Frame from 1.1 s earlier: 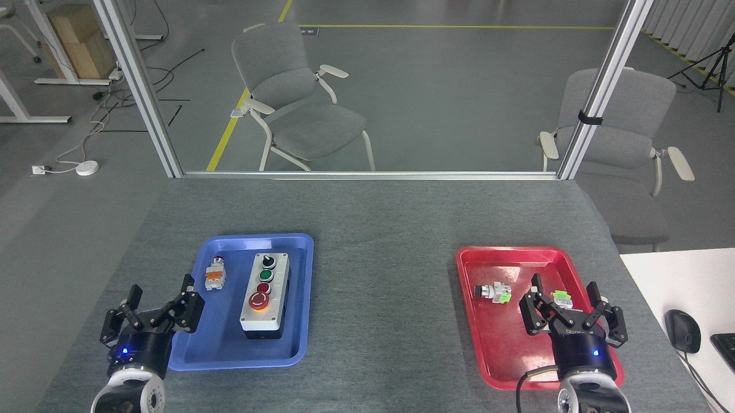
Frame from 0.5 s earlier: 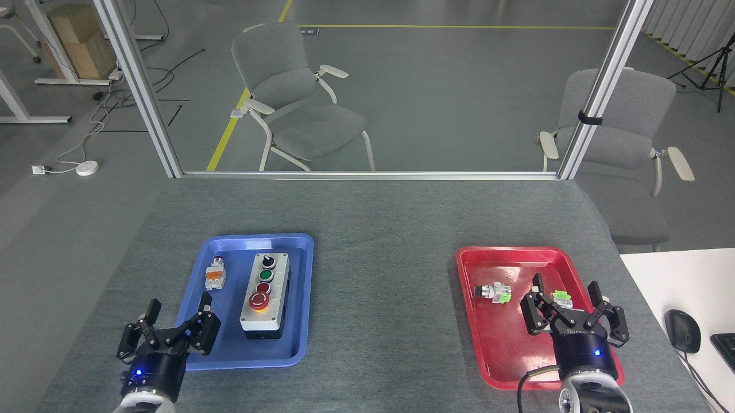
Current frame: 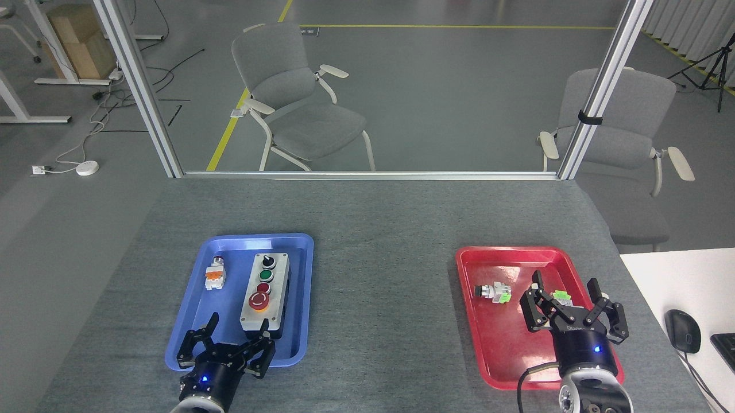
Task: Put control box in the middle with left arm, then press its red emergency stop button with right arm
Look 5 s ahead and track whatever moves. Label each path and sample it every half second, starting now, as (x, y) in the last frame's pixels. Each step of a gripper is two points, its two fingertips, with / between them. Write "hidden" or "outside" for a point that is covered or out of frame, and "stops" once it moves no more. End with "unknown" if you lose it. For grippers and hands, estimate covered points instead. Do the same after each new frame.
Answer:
grey control box with buttons: (265, 295) (265, 295) (266, 294) (268, 292) (270, 291) (266, 258) (308, 266) (380, 302) (399, 317) (399, 317) (393, 320)
robot's left gripper: (216, 313)/(262, 318) (230, 325)/(274, 328) (243, 319)/(285, 320) (246, 309)/(288, 309) (258, 298)/(279, 298) (267, 272)/(267, 272) (314, 282)/(314, 282) (382, 313)/(382, 313) (396, 324)/(399, 326) (371, 322)/(410, 341) (284, 354)/(325, 371)
robot's right gripper: (588, 277)/(537, 272) (599, 280)/(547, 273) (601, 281)/(550, 274) (600, 281)/(548, 274) (599, 281)/(548, 274) (599, 281)/(548, 274) (599, 281)/(547, 274) (597, 282)/(546, 274) (597, 281)/(546, 273) (596, 281)/(545, 273) (586, 266)/(553, 261)

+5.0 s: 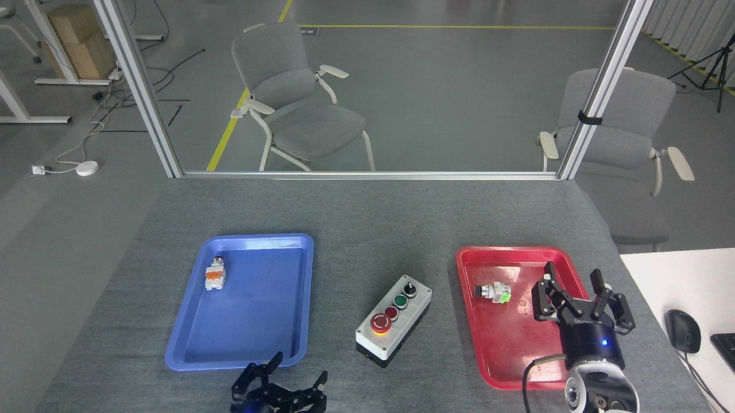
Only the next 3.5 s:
robot's left gripper: (278, 354)/(319, 370) (140, 297)/(185, 295) (116, 267)/(160, 257) (120, 273)/(163, 262) (137, 278)/(181, 268) (145, 286)/(190, 272) (179, 305)/(223, 295) (178, 303)/(222, 292)
robot's right gripper: (584, 265)/(553, 261) (514, 256)/(514, 256) (415, 272)/(415, 272) (383, 293)/(383, 293) (381, 313)/(381, 313) (394, 300)/(376, 307) (512, 215)/(472, 213) (568, 285)/(525, 278)

